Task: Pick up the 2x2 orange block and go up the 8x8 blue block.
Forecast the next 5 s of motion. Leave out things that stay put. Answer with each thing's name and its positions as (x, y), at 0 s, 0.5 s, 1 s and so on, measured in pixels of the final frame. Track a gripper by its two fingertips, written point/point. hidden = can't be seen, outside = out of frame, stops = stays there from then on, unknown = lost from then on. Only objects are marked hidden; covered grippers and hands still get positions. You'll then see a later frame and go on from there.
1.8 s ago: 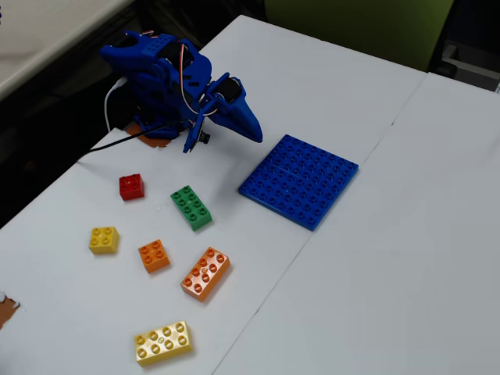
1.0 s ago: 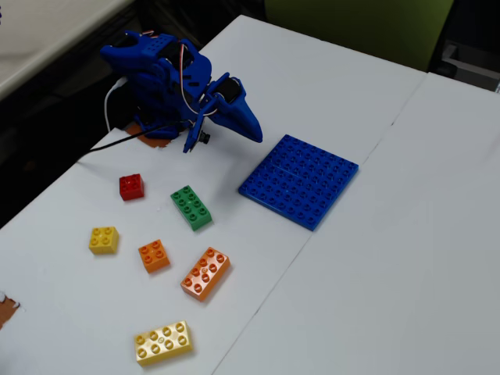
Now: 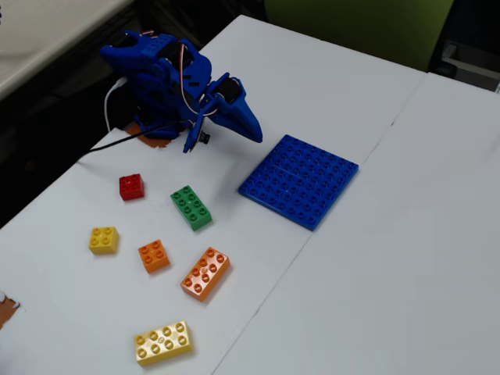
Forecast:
small orange 2x2 block: (154, 255) (154, 255) (154, 255) (154, 255) (154, 255) (154, 255) (154, 255) (154, 255) (153, 252) (150, 245) (162, 203)
blue robot gripper: (259, 142)/(262, 140) (249, 151)/(253, 148) (239, 160)/(245, 155) (197, 195)/(213, 187) (154, 231)/(179, 219) (133, 250)/(163, 235) (135, 258)/(169, 242) (139, 262)/(172, 247) (140, 260)/(170, 246) (139, 252)/(165, 241) (152, 211)/(175, 199)

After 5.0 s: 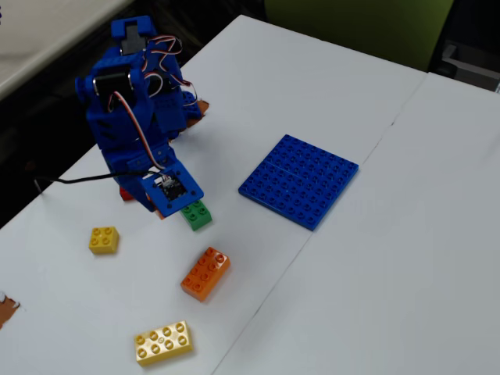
small orange 2x2 block: (162, 203) (221, 167) (280, 150) (294, 144) (295, 147) (297, 149) (298, 150) stops
blue robot gripper: (152, 211)/(175, 199) (209, 177)/(230, 162) (270, 161)/(287, 144) (286, 154)/(302, 136) (288, 157)/(303, 139) (290, 159)/(304, 141) stops

